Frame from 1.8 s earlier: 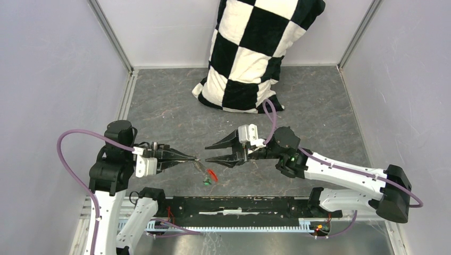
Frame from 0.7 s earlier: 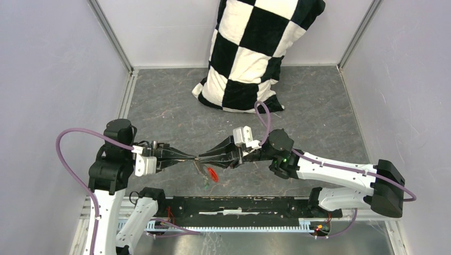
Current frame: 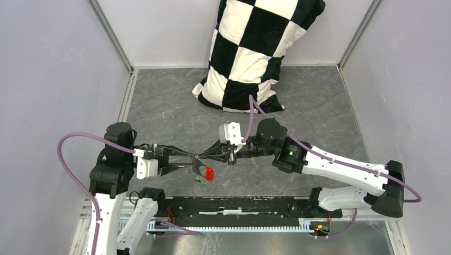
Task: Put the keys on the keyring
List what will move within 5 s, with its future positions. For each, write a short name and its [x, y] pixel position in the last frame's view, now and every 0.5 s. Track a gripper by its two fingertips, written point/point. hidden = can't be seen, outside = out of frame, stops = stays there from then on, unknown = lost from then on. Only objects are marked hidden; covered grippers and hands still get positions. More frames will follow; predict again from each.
metal keyring with red handle: [203, 168] [211, 156] [206, 156] [206, 158] [208, 163] [204, 165] [207, 168] [202, 170] stops
key with green tag: [199, 180] [211, 160] [207, 159] [207, 161] [213, 174] [210, 175] [213, 174] [206, 173] [202, 172] [210, 179] [203, 172]
robot's left gripper: [196, 157]/[196, 164] [197, 152]/[197, 161] [200, 147]/[201, 159] [199, 142]/[200, 152] [199, 149]/[199, 155] [200, 154]/[199, 159] [200, 156]/[199, 160] stops
robot's right gripper: [199, 154]/[199, 154] [208, 140]/[208, 140] [212, 140]/[212, 140] [209, 149]/[209, 149] [208, 148]/[208, 148] [206, 151]/[206, 151] [204, 152]/[204, 152] [200, 154]/[200, 154] [199, 157]/[199, 157] [199, 159]/[199, 152] [198, 152]/[197, 141]

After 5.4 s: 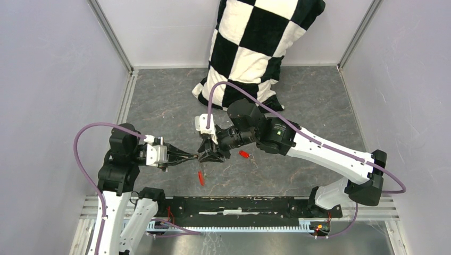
key with green tag: [204, 174] [208, 175] [208, 173] [207, 172] [201, 180] [212, 172] [215, 171] [206, 183] [202, 185] [200, 176] [200, 171]
robot's left gripper: [198, 156]/[198, 156] [198, 157]/[198, 157] [198, 157]/[198, 157] [197, 152]/[197, 161] [198, 156]/[197, 161] [198, 154]/[197, 159] [197, 157]/[197, 159] [197, 158]/[196, 165] [197, 157]/[196, 162] [196, 159]/[196, 161] [193, 146]/[194, 156]
robot's right gripper: [199, 160]/[198, 152] [196, 158]/[195, 152] [195, 156]/[195, 156] [204, 157]/[204, 157] [203, 154]/[203, 154] [197, 156]/[197, 156] [197, 158]/[197, 158] [197, 160]/[197, 160] [199, 158]/[199, 158] [197, 155]/[197, 155] [200, 150]/[200, 150]

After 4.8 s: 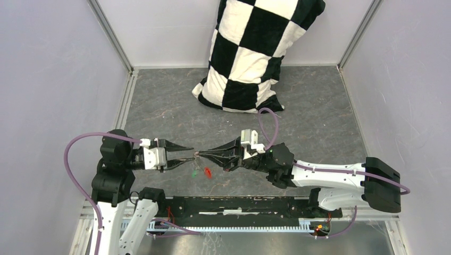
key with green tag: [195, 172] [202, 170] [208, 169] [210, 170] [204, 169] [209, 172] [205, 172] [203, 172] [203, 173] [204, 173] [209, 173]
robot's right gripper: [199, 152]/[199, 152] [201, 148]/[201, 148] [201, 148]/[201, 148] [200, 148]/[200, 148] [198, 151]/[198, 151] [197, 154]/[197, 154] [192, 154]/[193, 139] [194, 162]/[193, 153] [195, 161]/[194, 155] [192, 157]/[192, 155] [192, 155]/[192, 155]

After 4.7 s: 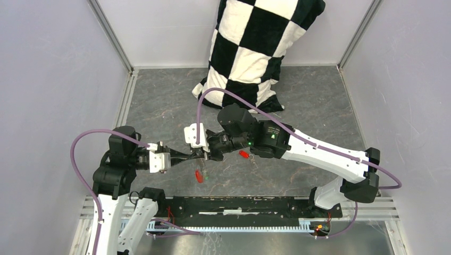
key with green tag: [204, 173] [213, 173] [204, 173] [210, 168] [222, 167] hidden hidden [197, 176] [204, 179] hidden hidden
robot's left gripper: [195, 156]/[195, 156] [193, 148]/[194, 161] [194, 143]/[195, 149] [194, 148]/[194, 154] [194, 151]/[194, 153] [194, 153]/[194, 153] [192, 155]/[192, 155] [190, 157]/[190, 157] stops
robot's right gripper: [191, 156]/[191, 156] [198, 155]/[198, 155] [199, 148]/[199, 148] [196, 149]/[196, 149] [189, 152]/[189, 152] [190, 154]/[190, 151] [210, 162]/[209, 149] [196, 162]/[195, 152] [192, 167]/[190, 158] [189, 166]/[188, 160] [185, 162]/[185, 162]

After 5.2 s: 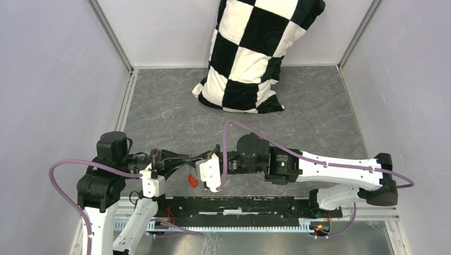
key with green tag: hidden [201, 177] [202, 179] [202, 182] [202, 183] [201, 183] [201, 175] [208, 179] [201, 180] [206, 185] [209, 186]
robot's right gripper: [185, 160]/[185, 160] [195, 160]/[195, 160] [191, 161]/[191, 161] [190, 163]/[190, 163] stops

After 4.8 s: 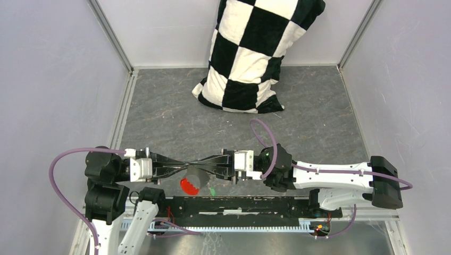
key with green tag: [211, 189] [202, 178] [204, 177] [204, 185] [203, 182] [209, 180] [204, 180] hidden [210, 186] [208, 188] [206, 189]
robot's left gripper: [192, 164]/[192, 164] [192, 164]/[192, 165] [192, 161]/[192, 162] [191, 160]/[191, 161] [191, 161]/[191, 163] [191, 164]/[191, 164] [191, 171]/[191, 171] [191, 175]/[191, 175] stops
robot's right gripper: [188, 163]/[188, 163] [187, 163]/[187, 163] [187, 163]/[187, 163] [187, 163]/[187, 163] [187, 163]/[187, 163] [187, 167]/[187, 164] [211, 171]/[211, 159] [220, 140]/[226, 124] [250, 156]/[256, 147] [252, 162]/[255, 155] [249, 160]/[250, 158]

